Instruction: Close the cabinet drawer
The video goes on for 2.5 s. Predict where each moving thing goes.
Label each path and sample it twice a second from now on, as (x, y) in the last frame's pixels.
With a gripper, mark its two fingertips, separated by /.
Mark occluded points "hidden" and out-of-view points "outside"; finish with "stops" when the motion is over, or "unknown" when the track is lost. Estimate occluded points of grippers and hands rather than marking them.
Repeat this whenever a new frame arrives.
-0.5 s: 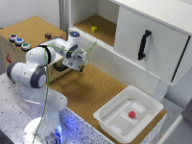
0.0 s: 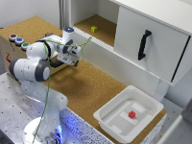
wooden drawer with black handle: (49, 60) (46, 58) (44, 56) (42, 55) stops
gripper: (70, 60)/(70, 60) (66, 57)/(66, 57) (63, 54)/(62, 54) (62, 52)/(62, 52) (63, 52)/(63, 52) (67, 53)/(60, 50)

